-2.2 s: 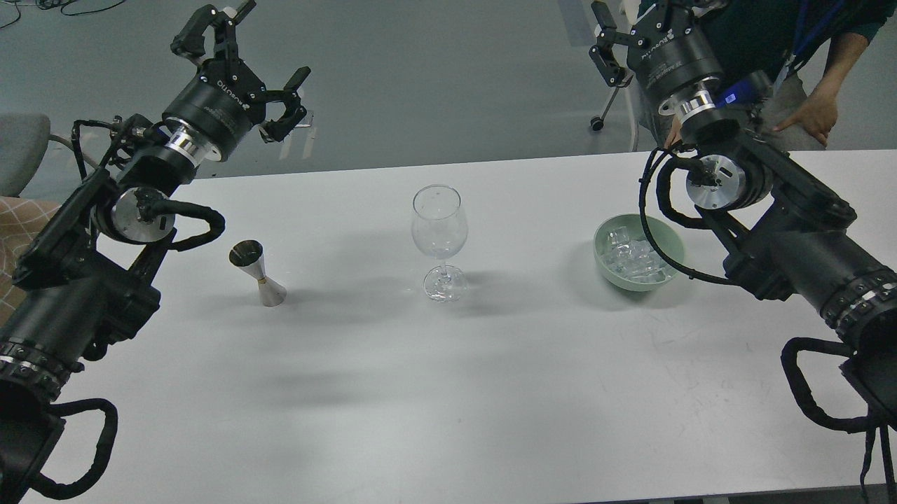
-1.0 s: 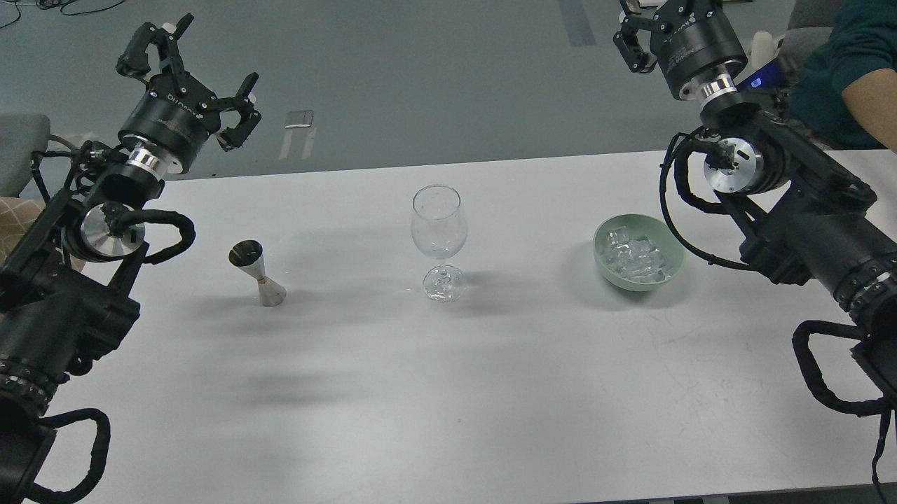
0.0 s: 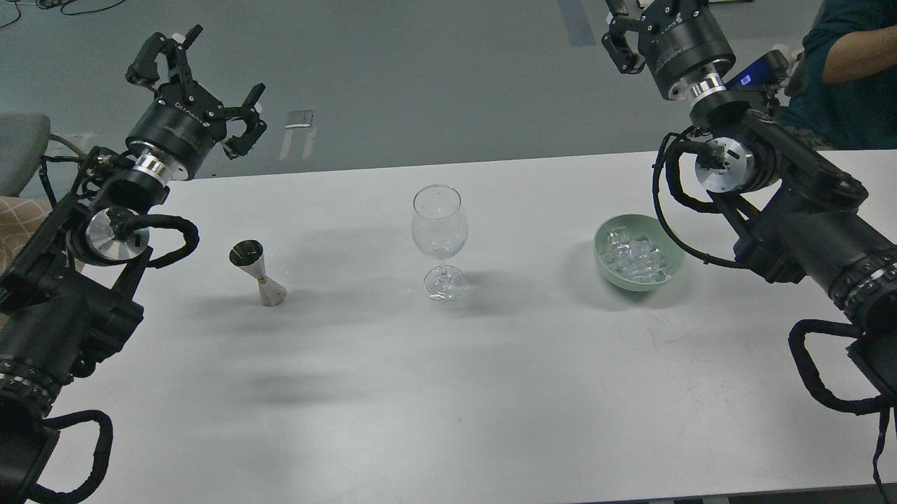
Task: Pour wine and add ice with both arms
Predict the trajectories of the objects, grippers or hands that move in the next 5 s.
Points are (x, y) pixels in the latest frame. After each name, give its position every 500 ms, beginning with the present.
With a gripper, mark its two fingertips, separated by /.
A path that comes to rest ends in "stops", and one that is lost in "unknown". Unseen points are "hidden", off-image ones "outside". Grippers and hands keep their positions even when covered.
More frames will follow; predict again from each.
steel jigger: (258, 273) (258, 273) (258, 273) (258, 273) (258, 273) (258, 273) (258, 273) (258, 273) (258, 273) (259, 270) (261, 254)
robot's left gripper: (198, 31)/(257, 83) (204, 24)/(263, 78) (182, 66)/(245, 118) (138, 207)/(207, 244) (191, 283)/(255, 302) (219, 288)/(278, 299) (229, 270)/(285, 280) (243, 261)/(281, 268) (248, 259)/(280, 265) (257, 253)/(278, 258) (266, 252)/(277, 254)
robot's right gripper: outside outside outside outside outside/(605, 1) stops

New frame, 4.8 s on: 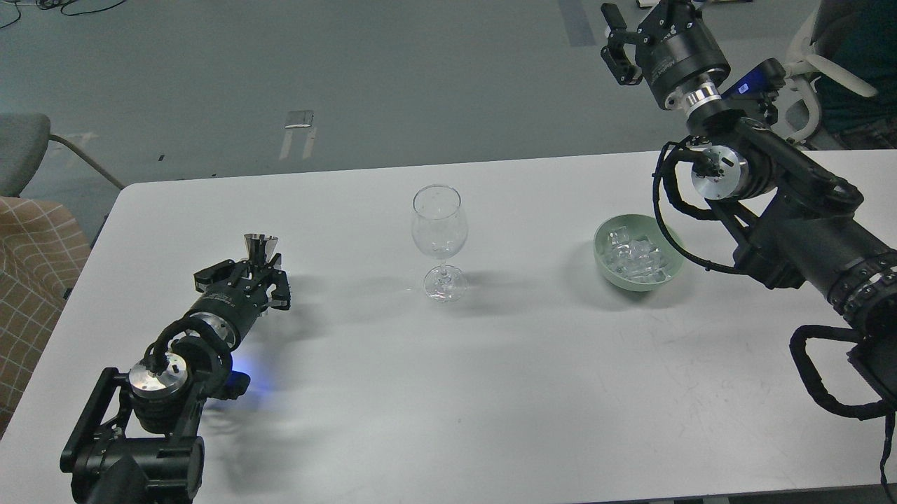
steel jigger: (262, 266) (258, 227) (252, 182) (313, 175) (365, 193) (376, 192) (373, 185) (372, 182) (384, 183) (381, 182) (366, 172)
robot's left gripper: (262, 254)/(275, 257) (258, 239)/(265, 241) (258, 180)/(266, 182) (325, 172)/(333, 176) (372, 187)/(379, 192) (380, 183)/(386, 190) (373, 171)/(379, 177) (372, 168)/(378, 175) (381, 167)/(385, 175) (376, 164)/(380, 172) (361, 151)/(364, 159)

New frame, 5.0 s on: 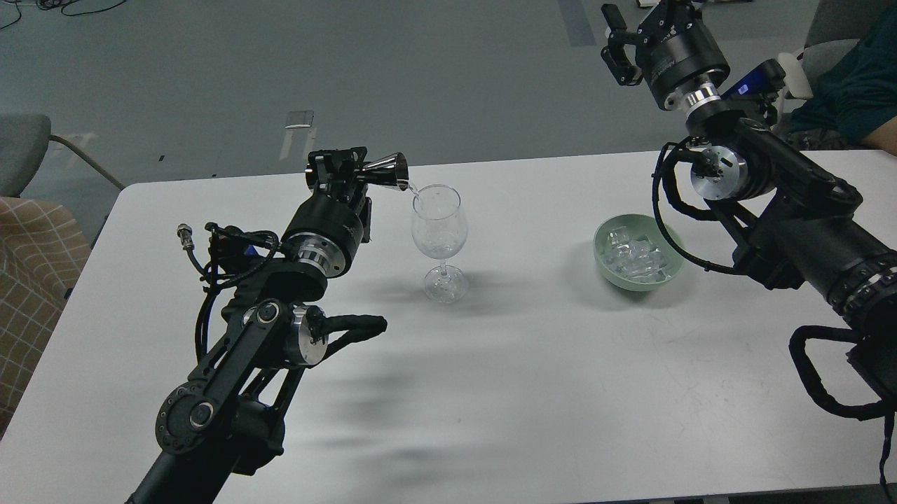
steel jigger: (366, 172) (361, 162) (359, 153) (313, 162) (255, 221) (253, 261) (256, 270) (261, 280) stops
robot's left gripper: (361, 150)/(364, 159) (362, 133)/(365, 142) (365, 123)/(364, 132) (304, 146)/(314, 158) (248, 199)/(268, 208) (241, 235)/(269, 246) (238, 237)/(273, 250) (235, 240)/(277, 256) (226, 242)/(283, 269) (145, 259)/(210, 291) outside/(39, 174)
robot's right gripper: outside/(609, 8) outside/(610, 9) outside/(610, 9) outside/(610, 8) outside/(610, 10) outside/(610, 11) outside/(609, 11) outside/(610, 11) outside/(612, 11) outside/(635, 9) outside/(666, 55)

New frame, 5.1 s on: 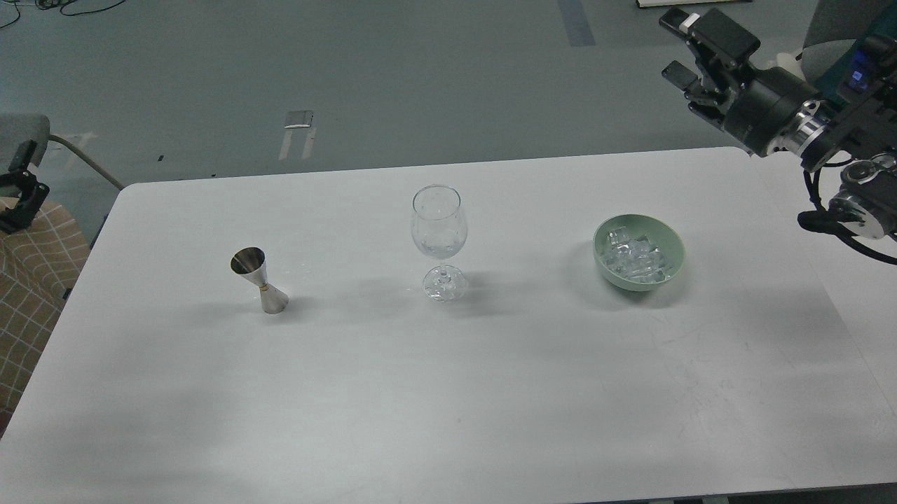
robot's left gripper: outside/(22, 137) outside/(81, 51) outside/(108, 58) outside/(122, 60) stops
robot's right gripper: (663, 28)/(667, 75) (624, 185)/(662, 170) (634, 244)/(672, 221) (646, 252)/(671, 234) (635, 259)/(659, 240) (631, 257)/(652, 241) (633, 265)/(653, 250) (624, 261)/(644, 246) (623, 261)/(643, 245) (625, 261)/(641, 249) (631, 259)/(640, 252)

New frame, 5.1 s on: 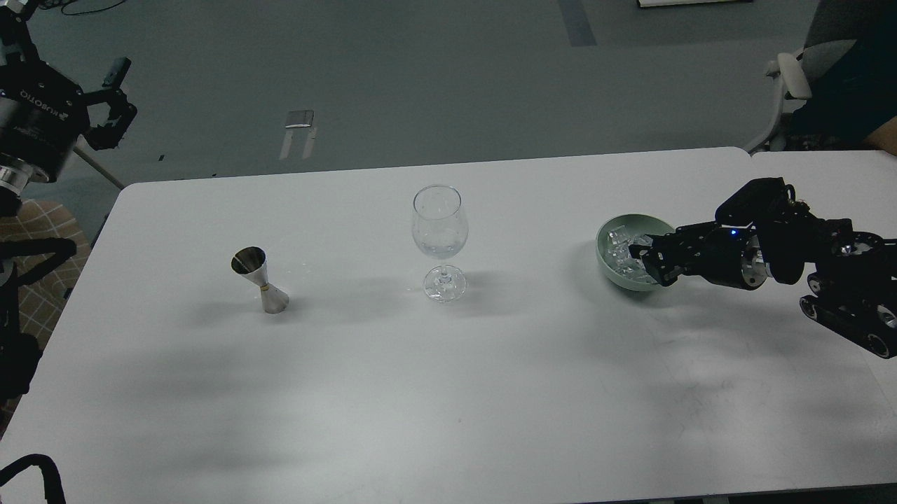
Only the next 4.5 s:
clear ice cube: (642, 248) (631, 192) (512, 163) (452, 146) (440, 169) (434, 184) (435, 202) (444, 232) stops
robot's left gripper: outside/(119, 57) outside/(120, 56) outside/(121, 54) outside/(118, 49) outside/(120, 49) outside/(119, 51) outside/(118, 50) outside/(118, 50) outside/(118, 48) (109, 24)/(173, 83)
robot's right gripper: (634, 257)/(643, 249) (635, 196)/(644, 188) (506, 157)/(512, 146) (444, 154)/(450, 142) (439, 181)/(446, 169) (428, 196)/(436, 183) (426, 203)/(440, 180) (409, 167)/(446, 125) outside outside

